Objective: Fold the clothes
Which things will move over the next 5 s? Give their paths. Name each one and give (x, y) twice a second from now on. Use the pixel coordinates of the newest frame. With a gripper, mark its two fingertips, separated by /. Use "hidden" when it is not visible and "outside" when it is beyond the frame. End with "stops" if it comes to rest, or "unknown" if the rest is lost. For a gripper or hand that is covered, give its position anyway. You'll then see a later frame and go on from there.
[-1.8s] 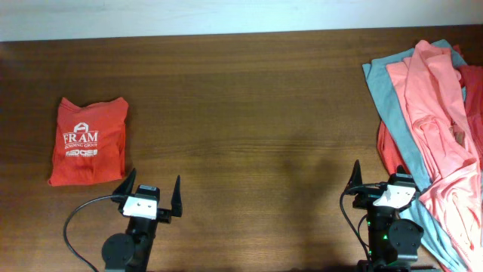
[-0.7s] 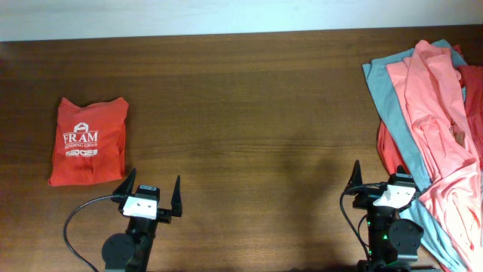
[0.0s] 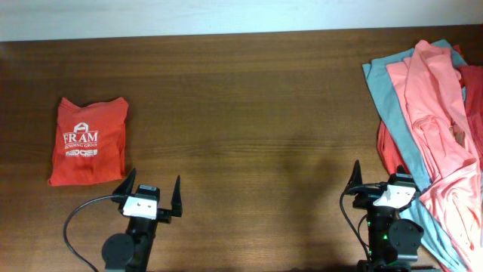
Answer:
pink printed T-shirt: (445, 140) (445, 140) (445, 140) (445, 140) (445, 140) (445, 140) (445, 140) (446, 138) (396, 139) (338, 138) (315, 138)
robot's left gripper: (136, 169)/(178, 176) (136, 169)/(177, 176) (135, 168)/(176, 174) (131, 137)/(173, 141) (135, 123)/(175, 126) (135, 122)/(175, 125) (135, 122)/(175, 125) (135, 122)/(175, 125) (135, 122)/(175, 125) (135, 122)/(175, 125) (222, 135)/(254, 153)
robot's right gripper: (358, 162)/(398, 167) (358, 162)/(398, 167) (356, 165)/(396, 169) (373, 135)/(416, 143) (414, 99)/(452, 113) (413, 113)/(436, 125) (409, 121)/(424, 130) (420, 117)/(421, 117) (360, 106)/(360, 106) (259, 113)/(280, 107) (366, 113)/(402, 121)

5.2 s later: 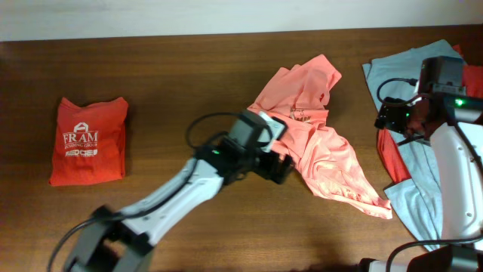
pink printed T-shirt: (315, 138) (315, 138) (313, 140) (285, 135) (244, 129) (244, 129) (244, 129) (244, 129) (251, 113) (229, 125) (227, 124)
robot's left gripper: (264, 149)/(293, 165) (307, 173)/(330, 184) (316, 182)/(320, 184) (238, 147)/(238, 147) (144, 147)/(163, 139) (164, 198)/(189, 190) (158, 185)/(184, 179) (176, 187)/(180, 186) (129, 141)/(129, 141) (120, 144)/(120, 144) (120, 144)/(120, 144)
robot's right gripper: (382, 119)/(417, 131) (382, 119)/(417, 132) (382, 120)/(417, 133) (381, 120)/(417, 133) (381, 120)/(417, 133) (381, 120)/(417, 133) (381, 120)/(417, 133) (381, 120)/(417, 133) (368, 115)/(400, 125) (307, 121)/(332, 121) (302, 131)/(303, 131)

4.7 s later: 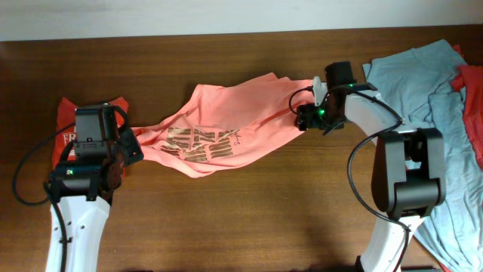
pink printed T-shirt: (229, 125) (225, 124) (227, 126) (241, 139) (230, 140) stops
robot's left gripper: (120, 144)/(120, 144) (118, 141)/(118, 141) (87, 97)/(87, 97) (73, 92)/(73, 92) (107, 90)/(107, 90) (136, 79)/(136, 79) stops
robot's right gripper: (295, 124)/(318, 123) (315, 141)/(315, 141) (379, 81)/(380, 81) (390, 89)/(390, 89) (346, 91)/(346, 91) (321, 104)/(341, 105) (302, 137)/(319, 135) (308, 132)/(323, 129) (313, 118)/(314, 118) (312, 123)/(328, 122) (321, 126)/(332, 126)

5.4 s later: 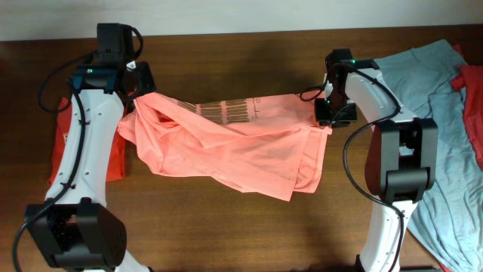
pink printed T-shirt: (231, 144) (231, 144) (231, 143) (231, 142) (231, 141) (231, 141) (231, 141) (231, 141) (231, 141) (226, 142) (217, 144)
robot's left gripper: (136, 83)/(136, 83) (136, 83)/(136, 83) (136, 83)/(136, 83) (136, 83)/(136, 83) (136, 84)/(136, 84) (136, 84)/(136, 84) (136, 84)/(136, 84) (136, 84)/(136, 84) (136, 84)/(136, 84) (117, 71)/(117, 71) (33, 83)/(33, 83)
robot's right gripper: (321, 126)/(331, 126) (321, 127)/(329, 127) (324, 104)/(324, 104) (318, 101)/(330, 101) (298, 126)/(309, 127) (301, 125)/(303, 125) (304, 128)/(308, 129) (306, 126)/(310, 126) (309, 121)/(309, 121) (355, 72)/(355, 72) (442, 94)/(443, 94)

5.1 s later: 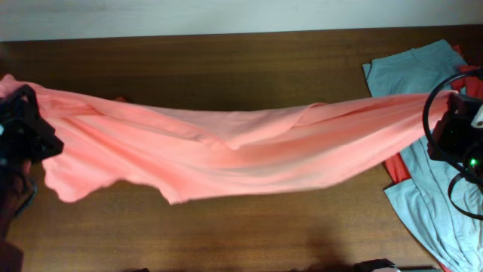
pink printed T-shirt: (215, 144) (227, 122) (266, 54) (253, 116) (257, 131) (258, 134) (257, 128) (257, 128) (257, 128) (256, 128) (254, 125)
robot's left gripper: (32, 89)/(32, 89) (88, 44)/(88, 44) (110, 30)/(110, 30) (139, 131)/(139, 131) (140, 167)/(140, 167) (144, 158)/(144, 158) (144, 147)/(144, 147) stops
robot's right gripper: (450, 98)/(451, 98) (378, 52)/(378, 52) (410, 34)/(410, 34) (369, 141)/(369, 141) (380, 175)/(380, 175) (377, 158)/(377, 158) (362, 137)/(366, 137) (357, 133)/(366, 133) (350, 141)/(364, 142) (354, 149)/(354, 149) (352, 122)/(353, 122)

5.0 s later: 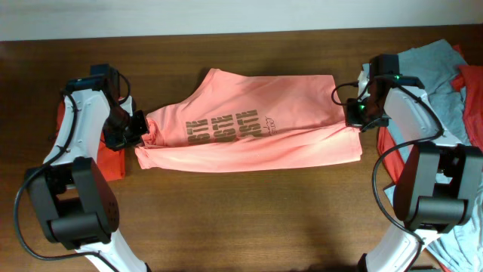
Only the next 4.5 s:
pink printed T-shirt: (254, 125) (254, 125) (254, 125) (253, 126) (253, 126) (253, 127) (254, 133) (253, 138) stops
robot's left gripper: (144, 145)/(144, 145) (144, 145)/(144, 145) (144, 145)/(144, 145) (133, 156)/(155, 146) (158, 146)/(158, 146) (157, 152)/(159, 152) (154, 157)/(160, 155) (153, 165)/(159, 164) (163, 63)/(187, 62) (215, 73)/(235, 77)
robot's right gripper: (352, 122)/(353, 122) (345, 125)/(357, 126) (344, 133)/(355, 134) (341, 132)/(352, 133) (341, 133)/(352, 134) (336, 148)/(349, 149) (338, 171)/(351, 172) (339, 179)/(352, 181) (356, 113)/(378, 115) (356, 117)/(379, 119)

